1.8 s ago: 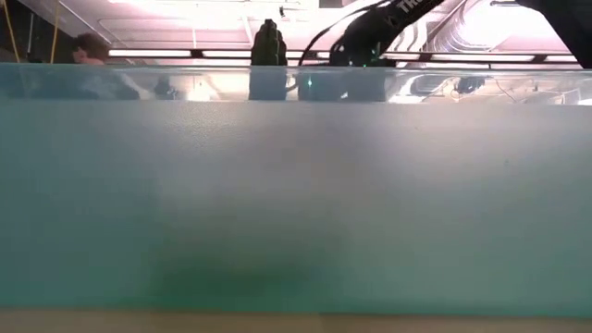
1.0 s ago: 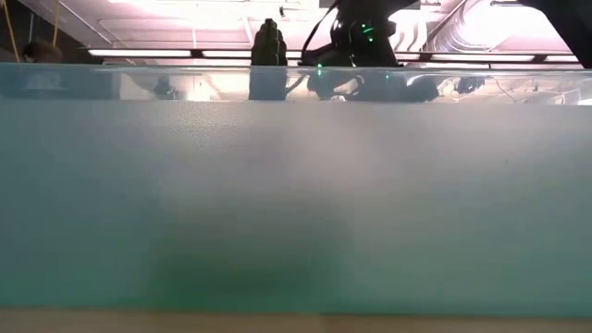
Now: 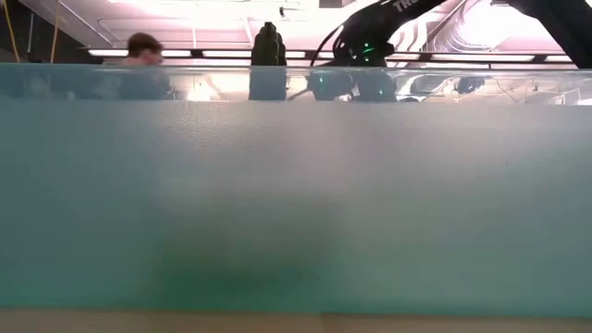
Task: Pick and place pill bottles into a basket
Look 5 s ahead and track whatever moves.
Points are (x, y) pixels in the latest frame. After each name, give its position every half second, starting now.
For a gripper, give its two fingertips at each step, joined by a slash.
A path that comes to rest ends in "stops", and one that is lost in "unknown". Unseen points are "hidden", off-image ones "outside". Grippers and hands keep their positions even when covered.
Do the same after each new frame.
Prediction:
right gripper: (361, 183)/(393, 183) (359, 189)/(391, 189) (357, 195)/(390, 195) (356, 203)/(388, 203) (360, 213)/(388, 213) (362, 198)/(387, 198) (362, 160)/(388, 161) (361, 122)/(390, 124) (360, 51)/(376, 51) (359, 10)/(365, 8) (357, 7)/(363, 5)

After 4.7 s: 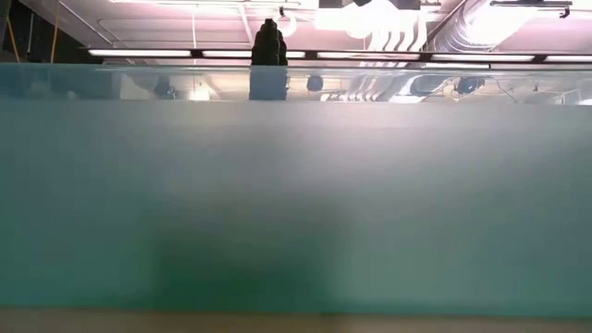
white pill bottle: hidden hidden hidden hidden hidden hidden hidden hidden (257, 4) (253, 39) hidden
left gripper: outside outside outside outside outside outside outside outside outside (248, 15)/(266, 30) (229, 70)/(251, 82)
right gripper: (358, 6)/(364, 5) (356, 7)/(362, 5) (354, 7)/(361, 5) (353, 7)/(359, 5) (352, 7)/(359, 5) (353, 10)/(359, 8) (360, 24)/(366, 22) (377, 54)/(383, 53) (406, 87)/(414, 88) (404, 99)/(411, 99) (398, 101)/(405, 101)

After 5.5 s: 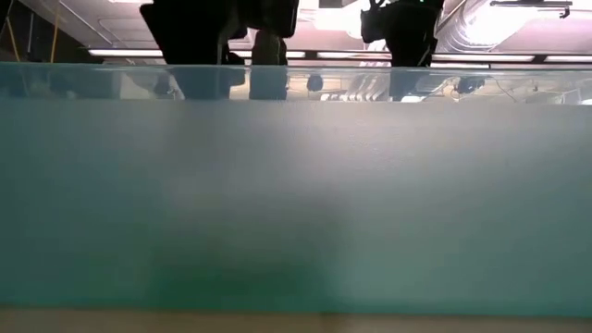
left gripper: (205, 139)/(231, 148) (192, 157)/(220, 165) (185, 159)/(233, 166) (199, 94)/(226, 98) (213, 30)/(219, 30) outside outside outside (127, 5)/(131, 3) stops
right gripper: (392, 102)/(400, 102) (388, 102)/(396, 102) (388, 102)/(395, 102) (380, 100)/(388, 101) (372, 98)/(382, 101) (314, 113)/(338, 118) (282, 139)/(314, 143) (282, 152)/(317, 156) (282, 163)/(319, 168) (282, 168)/(319, 173) (281, 178)/(317, 182)

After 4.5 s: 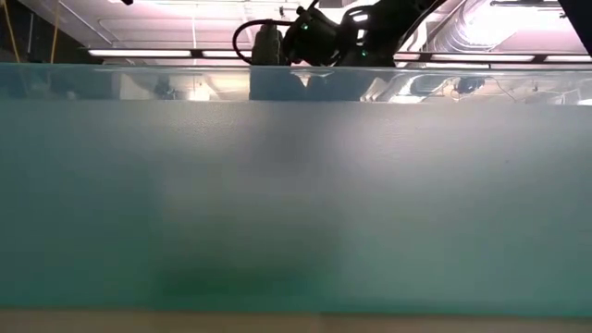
right gripper: (282, 168)/(319, 173) (281, 178)/(317, 182) (280, 187)/(316, 191) (279, 194)/(314, 199) (279, 193)/(314, 198) (279, 192)/(314, 197) (278, 194)/(313, 199) (273, 187)/(308, 191) (252, 139)/(287, 143) (259, 134)/(301, 139) (263, 146)/(303, 150)

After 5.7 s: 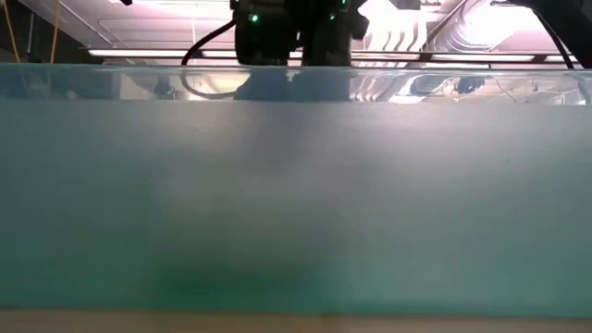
white pill bottle: hidden hidden hidden hidden hidden hidden (214, 28) (263, 0) hidden hidden hidden
right gripper: (268, 162)/(305, 166) (261, 178)/(296, 183) (261, 182)/(293, 186) (261, 182)/(285, 185) (251, 157)/(274, 160) (240, 131)/(264, 134) (206, 33)/(228, 39) outside outside outside outside

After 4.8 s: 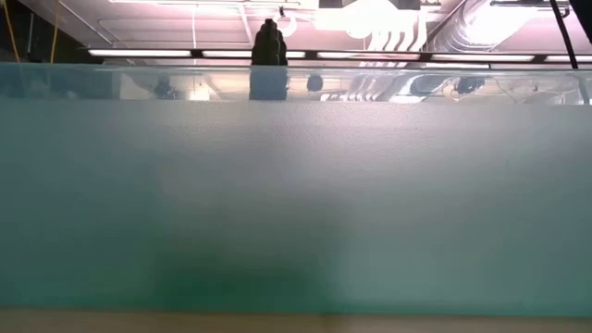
white pill bottle: hidden hidden hidden hidden hidden hidden (261, 8) (269, 36) (275, 49) (278, 70) (280, 88)
left gripper: outside outside outside outside outside outside outside (276, 6)/(261, 23) (286, 21)/(270, 37) (289, 45)/(272, 60) (292, 65)/(274, 78)
right gripper: outside outside outside outside outside outside (339, 43)/(331, 32) (351, 52)/(340, 47) outside outside (454, 8)/(460, 6)

